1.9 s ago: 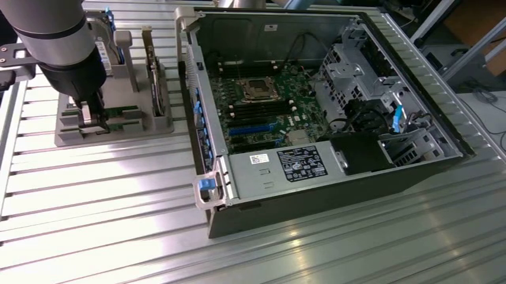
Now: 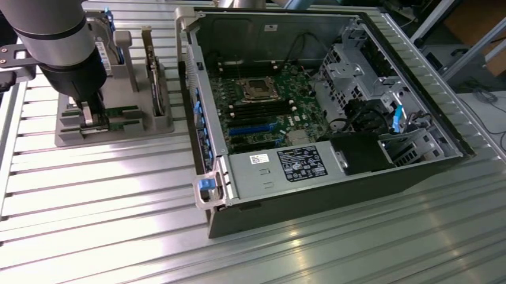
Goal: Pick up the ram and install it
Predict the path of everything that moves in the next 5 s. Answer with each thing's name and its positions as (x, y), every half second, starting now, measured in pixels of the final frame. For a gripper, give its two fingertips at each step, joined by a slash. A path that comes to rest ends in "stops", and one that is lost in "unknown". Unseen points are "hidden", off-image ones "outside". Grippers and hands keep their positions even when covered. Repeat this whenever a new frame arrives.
green RAM stick: (100, 128) (100, 127) (100, 127) (100, 126) (100, 125) (99, 123) (98, 122) (97, 120) (96, 118) (96, 117) (94, 115)
robot gripper: (102, 129)/(102, 126) (102, 129)/(102, 126) (101, 128)/(101, 125) (101, 127)/(101, 123) (100, 125)/(100, 121) (99, 124)/(99, 120) (98, 123)/(98, 119) (97, 120)/(97, 117) (96, 118)/(96, 115) (96, 117)/(96, 114) (95, 114)/(95, 111)

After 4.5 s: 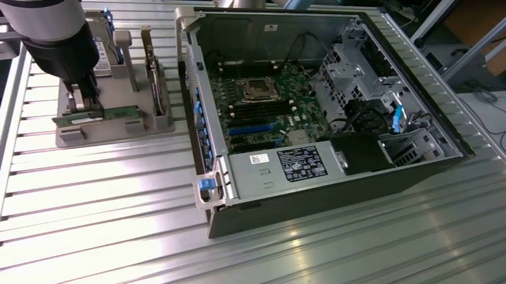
green RAM stick: (96, 117) (94, 115) (92, 112) (91, 110) (90, 107) (88, 105) (87, 102) (85, 99) (83, 95) (81, 92) (79, 89)
robot gripper: (96, 117)/(96, 114) (95, 114)/(95, 111) (93, 111)/(93, 108) (92, 109)/(92, 106) (90, 106)/(90, 103) (89, 104)/(89, 101) (87, 101)/(87, 98) (86, 98)/(86, 95) (83, 94)/(83, 91) (81, 90)/(81, 87) (79, 87)/(79, 84)

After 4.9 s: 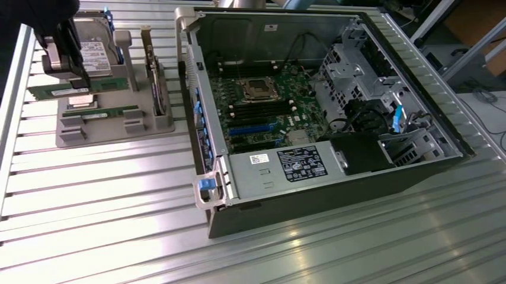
green RAM stick: (79, 89) (77, 86) (75, 82) (73, 78) (70, 74) (68, 70) (67, 67) (65, 64) (63, 61) stops
robot gripper: (80, 88)/(80, 84) (78, 84)/(78, 81) (76, 81)/(76, 78) (74, 76)/(74, 73) (72, 72)/(72, 69) (70, 69)/(70, 65) (68, 65)/(68, 62) (67, 62)/(67, 59) (65, 59)/(65, 55) stops

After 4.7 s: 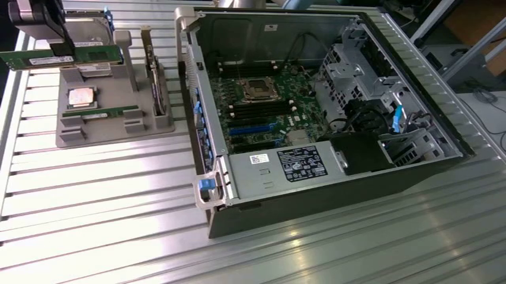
green RAM stick: (61, 58) (63, 58) (70, 58) (76, 58) (80, 59) (84, 59) (89, 59) (93, 59) (100, 60) (106, 60) (111, 61)
robot gripper: (63, 55)/(63, 52) (66, 55)/(66, 52) (73, 56)/(73, 53) (78, 56)/(78, 53) (82, 56)/(82, 53) (86, 57)/(86, 54) (91, 57)/(91, 54) (96, 57)/(96, 54) (103, 57)/(103, 54) (109, 58)/(109, 55) (114, 58)/(114, 55)

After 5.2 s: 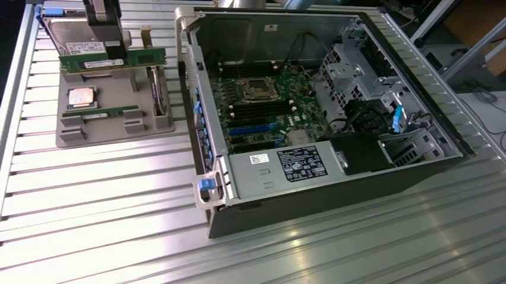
green RAM stick: (113, 61) (120, 61) (126, 60) (132, 59) (137, 58) (143, 58) (150, 58) (154, 58) (162, 57) (169, 57) (174, 57)
robot gripper: (116, 58)/(116, 55) (123, 58)/(123, 55) (130, 58)/(130, 55) (136, 57)/(136, 54) (140, 56)/(140, 53) (147, 55)/(147, 52) (155, 55)/(155, 52) (159, 55)/(159, 52) (167, 55)/(167, 52) (174, 54)/(174, 51) (179, 54)/(179, 51)

